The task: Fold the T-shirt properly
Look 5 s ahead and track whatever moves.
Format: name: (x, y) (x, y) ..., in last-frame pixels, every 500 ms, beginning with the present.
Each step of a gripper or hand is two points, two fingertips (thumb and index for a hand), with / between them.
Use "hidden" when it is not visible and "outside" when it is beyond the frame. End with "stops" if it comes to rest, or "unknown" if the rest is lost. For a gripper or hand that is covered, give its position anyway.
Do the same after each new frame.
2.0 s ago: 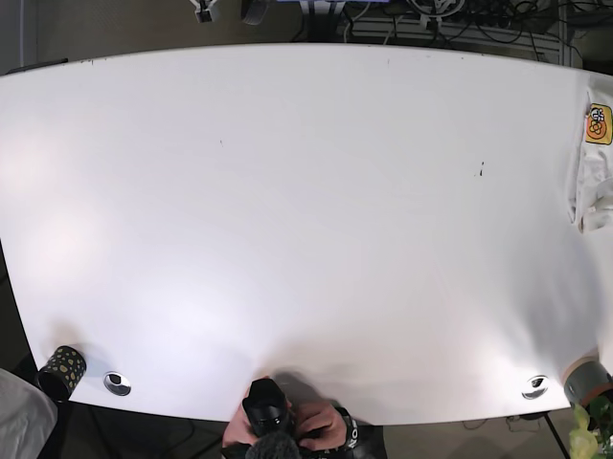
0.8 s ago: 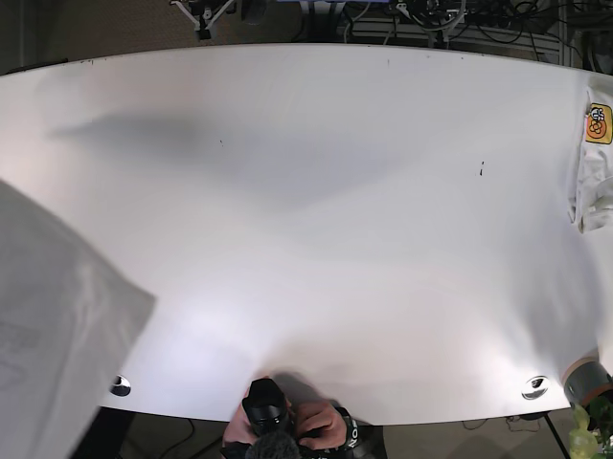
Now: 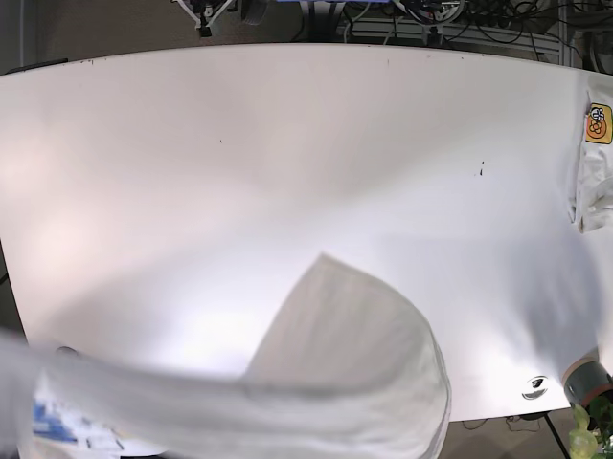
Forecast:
white T-shirt with colorful lettering: (273, 378) (198, 274) (155, 211) (165, 222) (170, 223) (173, 225) (186, 215) (286, 212) (313, 216) (313, 220) (313, 222)
hand on the left: outside outside (23, 293)/(5, 276) (27, 293)/(9, 278) (26, 296)/(9, 281) (30, 297)/(12, 282) (47, 288)/(34, 246) (114, 291)/(103, 240) (125, 300)/(132, 261) (78, 325)/(85, 287) (16, 360)/(25, 331)
hand on the right: outside outside (143, 275)/(155, 252) (223, 302)/(261, 294) (218, 237)/(250, 209) (302, 199)/(338, 179) (227, 224)/(276, 207) (256, 242)/(302, 231) (222, 274)/(274, 261) (185, 365)/(205, 351) (117, 438)/(129, 427)
robot's left gripper: (430, 6)/(405, 4) (429, 7)/(404, 6) (428, 1)/outside (428, 3)/(403, 1) (431, 2)/(405, 0) (431, 2)/(405, 0) (431, 1)/outside (432, 1)/outside (436, 1)/outside outside outside
robot's right gripper: (232, 7)/(222, 8) (227, 8)/(218, 9) (229, 9)/(219, 10) (229, 8)/(219, 9) (230, 7)/(220, 8) (231, 7)/(221, 8) (231, 7)/(221, 7) (232, 7)/(222, 7) (232, 6)/(222, 7) outside outside

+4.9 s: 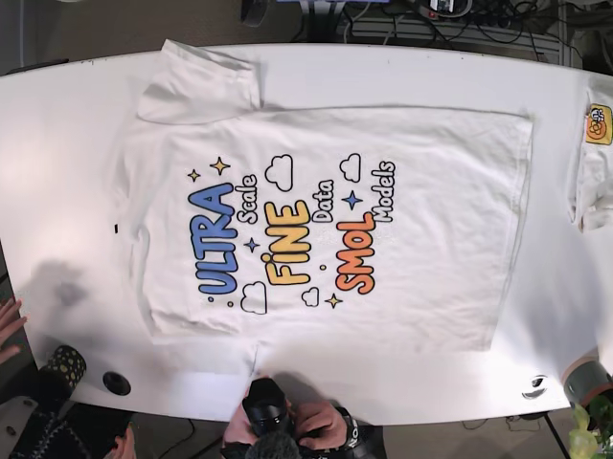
hand on the left: (19, 350)/(27, 318) (5, 402)/(16, 383) outside outside outside outside outside outside outside outside outside
robot's left gripper: outside outside (485, 24)/(449, 18) (488, 67)/(452, 61) (495, 106)/(448, 99) (528, 120)/(485, 118) (537, 117)/(496, 116) (536, 117)/(495, 116) (542, 110)/(504, 113) (549, 112)/(513, 118) (553, 100)/(522, 112)
robot's right gripper: outside outside outside (160, 40)/(148, 41) (170, 78)/(139, 77) (166, 105)/(139, 103) (156, 92)/(133, 83) (183, 78)/(163, 69) (185, 73)/(181, 71) stops

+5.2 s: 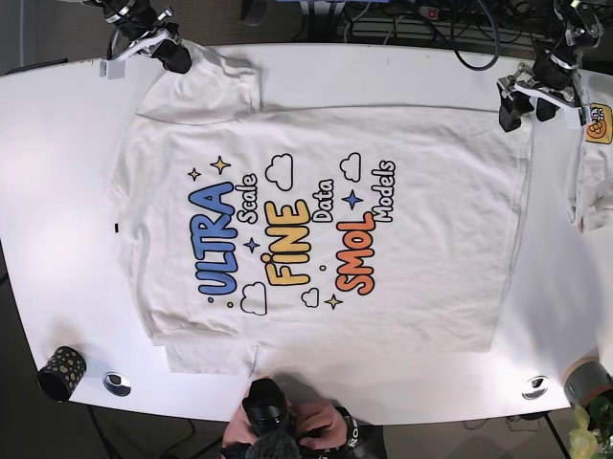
white T-shirt with colorful lettering: (313, 222) (313, 222) (313, 222) (313, 222) (313, 215) (312, 197) (312, 205) (311, 220) (313, 231) (313, 240) (314, 245)
robot's left gripper: (544, 111)/(511, 119) (530, 126)/(500, 133) (514, 128)/(512, 128) (508, 128)/(508, 128) (510, 118)/(510, 118) (498, 94)/(498, 94) (513, 136)/(513, 136) (514, 180)/(514, 180) (514, 203)/(513, 203) (519, 230)/(519, 230) (522, 233)/(521, 233)
robot's right gripper: (182, 71)/(182, 71) (182, 73)/(182, 73) (182, 73)/(182, 73) (183, 71)/(182, 71) (183, 52)/(183, 52) (189, 38)/(189, 38) (169, 80)/(168, 80) (165, 139)/(164, 139) (149, 189)/(148, 189) (144, 220)/(144, 220) (150, 234)/(149, 234)

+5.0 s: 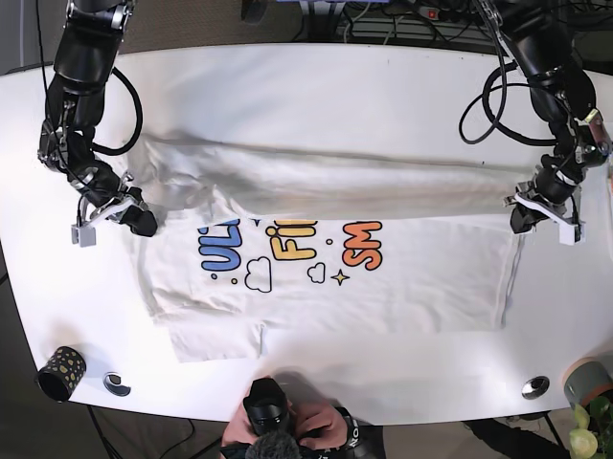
white T-shirt with colorful lettering: (314, 245) (314, 245) (314, 245) (314, 245) (314, 245) (319, 219) (326, 187) (330, 166) (330, 160) stops
robot's left gripper: (522, 233)/(521, 233) (530, 232)/(493, 237) (541, 212)/(504, 207) (536, 212)/(498, 200) (535, 209)/(497, 198) (519, 201)/(517, 200) (530, 150)/(528, 149) (539, 108)/(537, 107) (554, 108)/(527, 95) stops
robot's right gripper: (150, 234)/(149, 234) (139, 231)/(111, 224) (134, 170)/(98, 170) (146, 164)/(112, 162) (145, 164)/(112, 162) (133, 160)/(130, 160) (138, 113)/(135, 113) (143, 77)/(140, 77) (155, 99)/(123, 103) (204, 85)/(190, 90) (231, 94)/(219, 99)

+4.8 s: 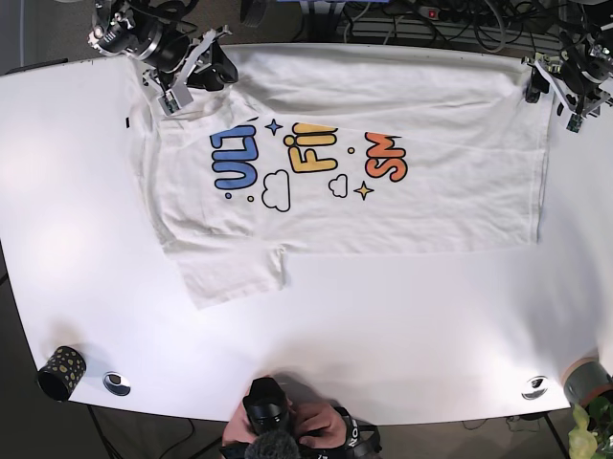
robot's left gripper: (558, 108)/(531, 95) (559, 108)/(531, 95) (559, 108)/(532, 95) (559, 113)/(532, 99) (559, 112)/(531, 99) (561, 113)/(533, 100) (593, 148)/(557, 141) (603, 184)/(566, 178) (600, 194)/(563, 190) (597, 217)/(560, 215) (571, 233)/(536, 235)
robot's right gripper: (228, 85)/(216, 91) (234, 134)/(222, 140) (195, 165)/(182, 171) (208, 109)/(196, 115) (198, 139)/(186, 144) (178, 181)/(167, 185) (167, 194)/(138, 204) (155, 244)/(124, 245) (167, 246)/(138, 245) (184, 253)/(157, 250) (174, 250)/(168, 249)

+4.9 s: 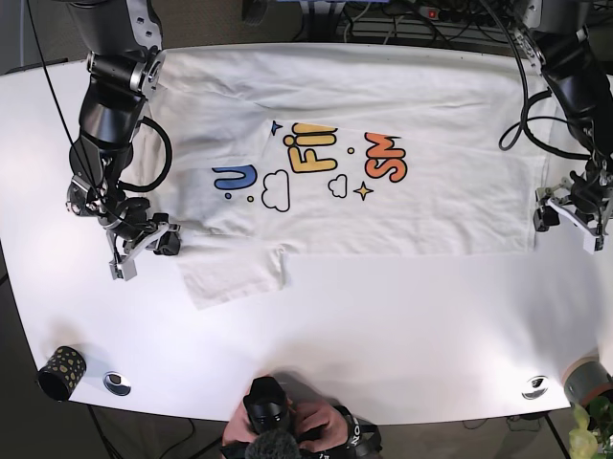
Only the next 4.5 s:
white T-shirt with colorful lettering: (331, 158) (331, 158) (331, 158) (333, 159) (339, 162) (344, 166) (343, 166) (343, 167) (344, 164) (346, 154)
robot's left gripper: (580, 230)/(544, 232) (546, 251)/(511, 251) (534, 251)/(513, 249) (523, 249)/(522, 249) (535, 263)/(534, 263) (536, 255)/(535, 255) (536, 255)/(535, 255) (535, 250)/(534, 249) (531, 258)/(530, 257) (547, 235)/(546, 235)
robot's right gripper: (174, 250)/(167, 249) (181, 250)/(175, 249) (187, 253)/(181, 253) (197, 252)/(191, 253) (175, 267)/(168, 269) (196, 252)/(165, 257) (201, 260)/(174, 261) (194, 263)/(193, 263) (178, 271)/(176, 272) (171, 244)/(169, 244)

